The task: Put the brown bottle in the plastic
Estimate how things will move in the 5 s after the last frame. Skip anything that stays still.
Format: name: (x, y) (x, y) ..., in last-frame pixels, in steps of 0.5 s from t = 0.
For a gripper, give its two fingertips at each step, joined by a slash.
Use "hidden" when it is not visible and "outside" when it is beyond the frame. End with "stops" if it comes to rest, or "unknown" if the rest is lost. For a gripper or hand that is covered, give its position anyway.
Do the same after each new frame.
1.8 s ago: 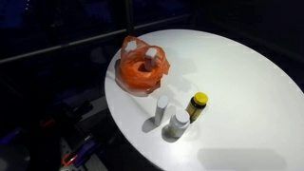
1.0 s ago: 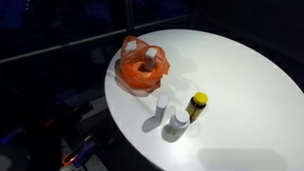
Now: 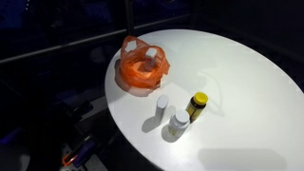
gripper: (170, 2)/(135, 2) (199, 31)/(166, 24) (218, 48)/(187, 37) (229, 42)/(198, 31) (232, 51)/(201, 38) (236, 69)/(207, 54) (223, 83)/(200, 66) (213, 95)/(193, 77) (208, 102)/(190, 84) (205, 105)/(189, 88) (201, 103)/(192, 94)

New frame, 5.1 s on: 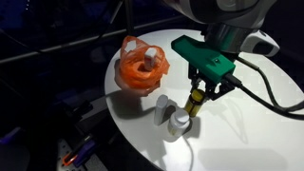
brown bottle with yellow cap: (194, 104) (193, 84) (191, 64) (179, 51) (177, 49) (167, 46) (159, 50) (157, 55) (159, 57) (161, 59) (161, 60)
gripper: (202, 103)/(193, 94) (207, 84)/(196, 77) (199, 59)/(188, 53) (186, 43)/(175, 38) (185, 42)/(174, 37) (174, 38)/(164, 34) (164, 43)/(154, 39) (162, 50)/(154, 46) (164, 53)/(155, 49) (166, 55)/(158, 51) (166, 56)/(158, 52)

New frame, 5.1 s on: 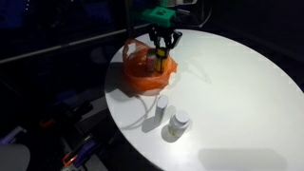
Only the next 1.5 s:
gripper: (166, 56)/(158, 53) (166, 58)/(157, 54) (173, 51)/(155, 45) (173, 41)/(154, 34)

